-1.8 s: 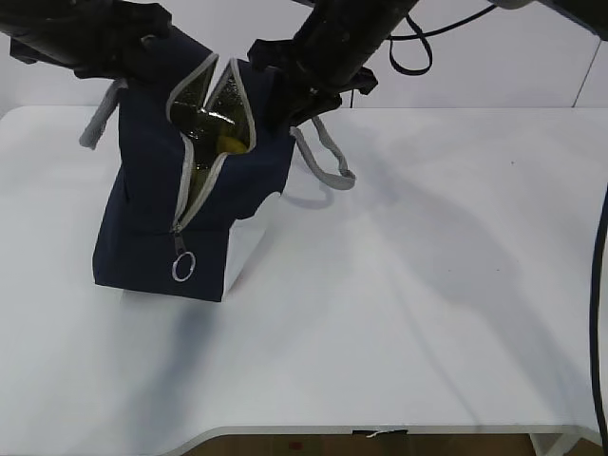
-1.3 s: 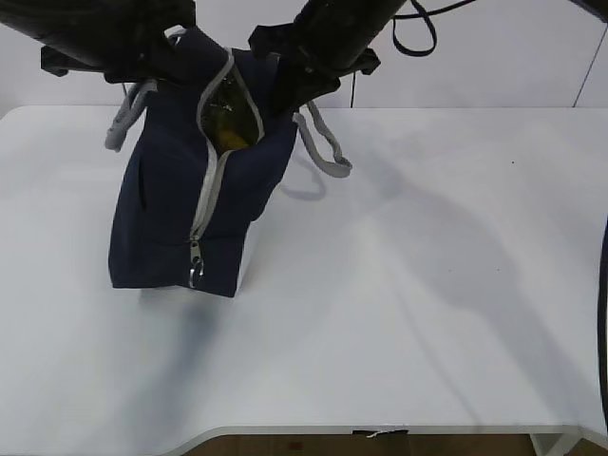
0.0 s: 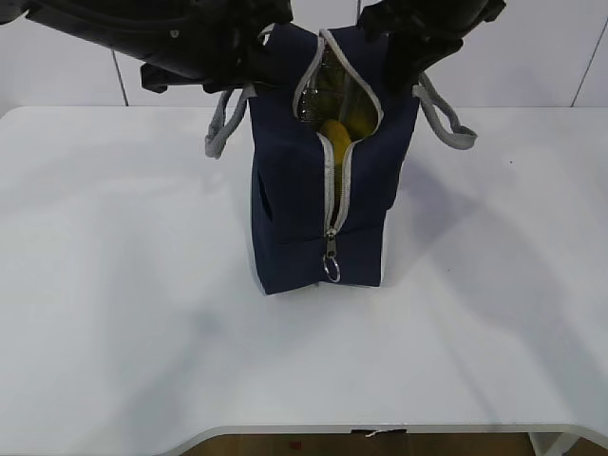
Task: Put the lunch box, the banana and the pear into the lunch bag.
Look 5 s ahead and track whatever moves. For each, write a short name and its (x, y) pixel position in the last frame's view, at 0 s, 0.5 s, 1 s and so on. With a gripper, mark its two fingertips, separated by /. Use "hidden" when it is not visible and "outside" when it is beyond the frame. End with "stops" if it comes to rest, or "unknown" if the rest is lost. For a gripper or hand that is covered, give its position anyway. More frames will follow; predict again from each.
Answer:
navy lunch bag: (329, 157) (335, 163) (338, 169) stops
yellow banana: (335, 142) (345, 147) (352, 149) stops
robot's left gripper: (278, 73)/(278, 73) (295, 84)/(295, 84) (289, 87)/(301, 81) (264, 82)/(303, 69) (204, 45)/(247, 40) (128, 32)/(173, 31) (82, 58)/(121, 60) (11, 170)/(44, 178) outside outside outside
robot's right gripper: (396, 82)/(396, 82) (402, 97)/(402, 97) (392, 100)/(407, 96) (395, 74)/(427, 65) outside outside (520, 96)/(562, 85) (558, 200)/(598, 184) (568, 281)/(599, 253) (536, 237)/(571, 215) (479, 262)/(506, 231)

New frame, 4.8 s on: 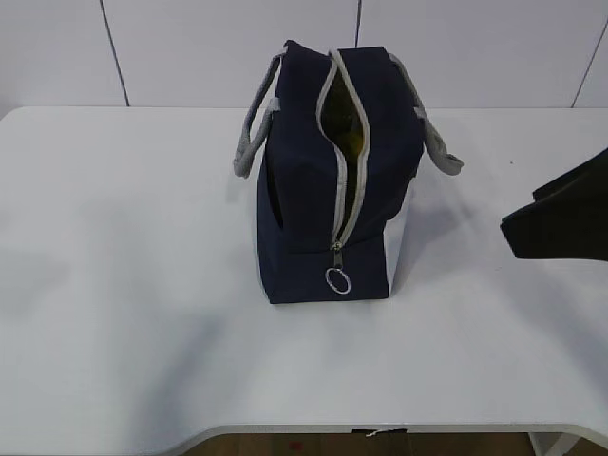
robot's right gripper: (506, 238)/(536, 210) (431, 300)/(454, 262) (383, 305)/(406, 275) (362, 308)/(384, 284) (344, 294)/(366, 272) (334, 294)/(353, 273) (335, 294)/(342, 286) (329, 279)/(334, 274) (329, 287)/(334, 282) (329, 290)/(334, 285) (332, 288)/(332, 288)

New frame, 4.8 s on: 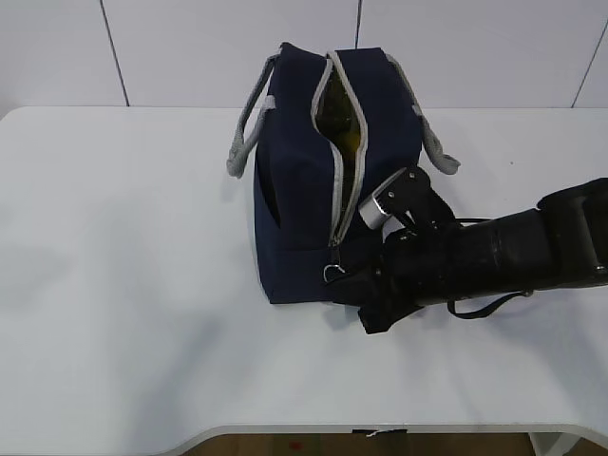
navy lunch bag: (334, 172) (332, 172) (331, 172) (328, 168) (321, 167) (317, 167) (314, 169) (311, 173) (302, 172) (296, 171) (296, 171)
robot's left gripper: outside outside outside outside outside outside (38, 132)/(65, 135) (134, 132)/(167, 133) (184, 145)/(216, 148) (210, 146)/(241, 149) (223, 134)/(253, 138)
robot's right gripper: (330, 289)/(333, 286) (338, 296)/(338, 296) (347, 262)/(348, 262) (352, 233)/(352, 233) (334, 165)/(334, 164) (321, 78)/(321, 77) (311, 80)/(312, 80) (309, 92)/(309, 91) (296, 95)/(297, 95) (287, 90)/(288, 90) (287, 91)/(288, 90)

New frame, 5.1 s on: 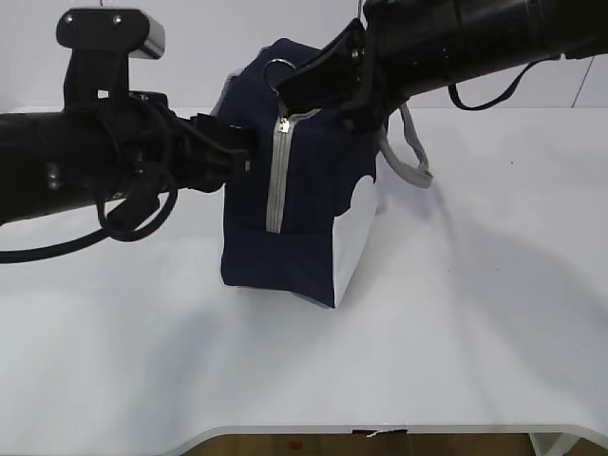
navy lunch bag: (296, 171) (295, 171) (298, 173) (290, 176) (283, 179) (275, 182) (263, 189) (257, 194) (257, 195) (256, 197) (253, 202)
robot's left gripper: (227, 138)/(257, 143) (245, 149)/(246, 149) (245, 156)/(245, 156) (235, 162)/(235, 162) (230, 173)/(230, 173) (220, 173)/(220, 173) (206, 174)/(206, 174) (197, 183)/(197, 183) (196, 183)/(196, 183) (193, 182)/(200, 185) (139, 100)/(189, 106)
robot's right gripper: (287, 91)/(288, 91) (288, 92)/(288, 91) (292, 60)/(292, 60) (300, 48)/(301, 47) (301, 9)/(301, 9) (299, 17)/(299, 17) (298, 33)/(298, 33) (294, 42)/(295, 41) (299, 54)/(300, 54) (307, 52)/(307, 52) (298, 54)/(298, 54)

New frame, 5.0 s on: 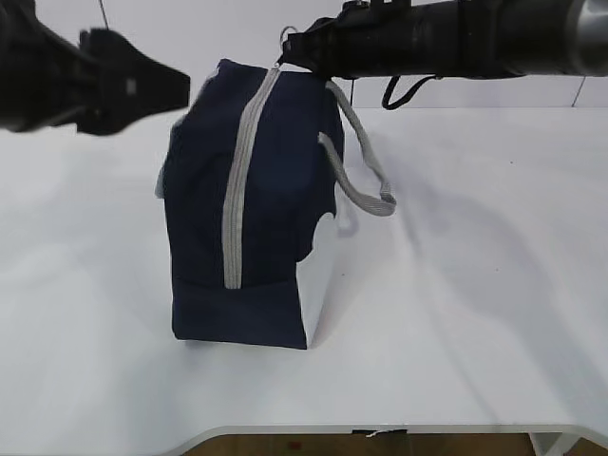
navy lunch bag: (253, 202) (250, 202) (252, 200) (252, 200) (251, 200) (250, 201) (249, 201) (248, 201) (247, 187) (233, 152) (229, 148)
robot's left gripper: (128, 84)/(179, 88) (94, 4)/outside (165, 18)/(198, 11) (185, 10)/(215, 3) (208, 49)/(236, 44) (220, 63)/(247, 58) (233, 64)/(243, 62) (242, 64)/(243, 64) (248, 44)/(249, 43) (243, 1)/(245, 1) outside
robot's right gripper: (296, 53)/(296, 53) (297, 33)/(297, 33) (314, 47)/(314, 47) (318, 50)/(318, 50) (317, 51)/(318, 51) (316, 52)/(317, 52) (316, 52)/(316, 52) (315, 48)/(315, 48) (321, 31)/(321, 31) (328, 22)/(329, 22) (325, 32)/(325, 32)

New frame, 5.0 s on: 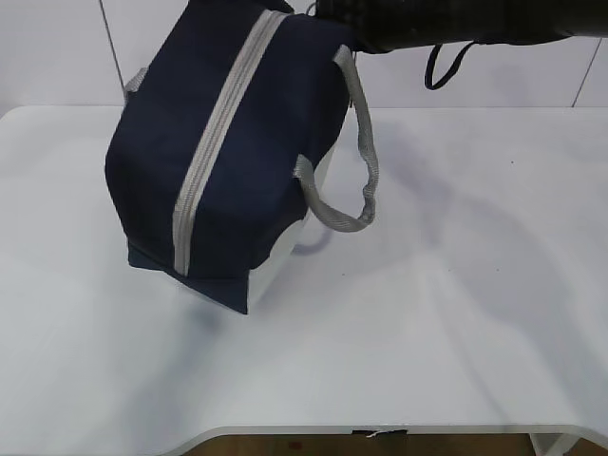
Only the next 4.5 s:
navy lunch bag: (229, 148) (218, 145) (215, 147) (231, 158) (247, 168) (239, 177) stops
robot's left gripper: outside outside outside (260, 6)/(261, 5) (261, 19)/(272, 17) (219, 65)/(255, 68) (133, 75)/(160, 78) (1, 68)/(29, 68) outside outside
robot's right gripper: (325, 32)/(325, 32) (316, 36)/(320, 37) outside outside (349, 22)/(387, 16) (400, 56)/(441, 50) (468, 59)/(519, 55) (579, 61)/outside outside outside

